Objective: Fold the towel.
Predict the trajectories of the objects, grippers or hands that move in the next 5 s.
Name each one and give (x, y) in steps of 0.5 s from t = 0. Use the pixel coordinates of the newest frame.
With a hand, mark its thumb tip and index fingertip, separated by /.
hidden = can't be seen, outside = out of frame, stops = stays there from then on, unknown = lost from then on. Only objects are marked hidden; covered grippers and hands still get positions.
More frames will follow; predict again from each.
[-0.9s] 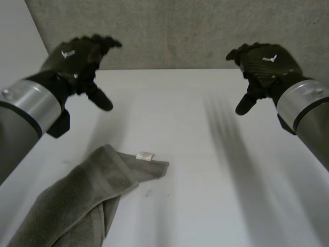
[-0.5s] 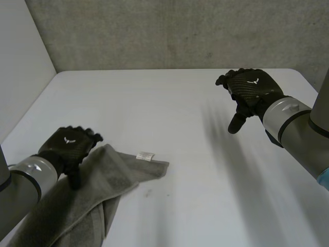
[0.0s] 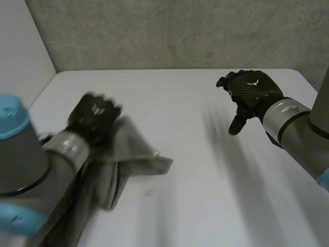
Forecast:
gray towel: (95, 184) (166, 152) (180, 144) (180, 144) (181, 141) (202, 130) (182, 82) (157, 80) (163, 142) (167, 123) (171, 80)
left robot hand: (110, 139)/(120, 110) (188, 144)/(200, 120) (125, 126)/(145, 82) (105, 136)/(117, 94) (108, 145)/(122, 102) (128, 141)/(138, 117) (103, 76)/(107, 62) (82, 81)/(87, 69) (101, 181)/(109, 165) (97, 177)/(104, 158) outside
right robot hand: (232, 132)/(217, 85) (246, 120)/(233, 73) (231, 145)/(218, 100) (210, 196)/(192, 156) (218, 144)/(206, 120) (249, 107)/(234, 81) (258, 54)/(247, 34) (248, 77)/(238, 63) (245, 167)/(231, 151) (254, 163)/(242, 147) outside

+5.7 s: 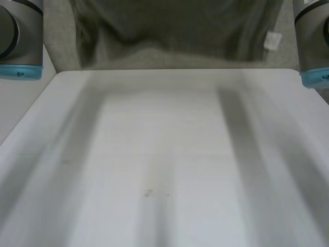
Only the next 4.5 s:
gray towel: (176, 21) (164, 111) (174, 147) (177, 149) (175, 143) (174, 145) (181, 147) (189, 149) (190, 151) (180, 154)
left robot hand: outside (102, 132)/(109, 115) (90, 155)/(99, 141) (108, 128)/(116, 115) (113, 120)/(122, 97) (112, 132)/(121, 85) (111, 136)/(120, 84) (109, 138)/(118, 86) (115, 141)/(126, 89) (131, 143)/(145, 94)
right robot hand: outside (229, 128)/(218, 112) (248, 168)/(235, 155) (242, 134)/(232, 122) (243, 130)/(234, 113) (266, 170)/(254, 139) (253, 156)/(239, 128) (231, 130)/(215, 107) (219, 128)/(201, 104) (221, 161)/(204, 125)

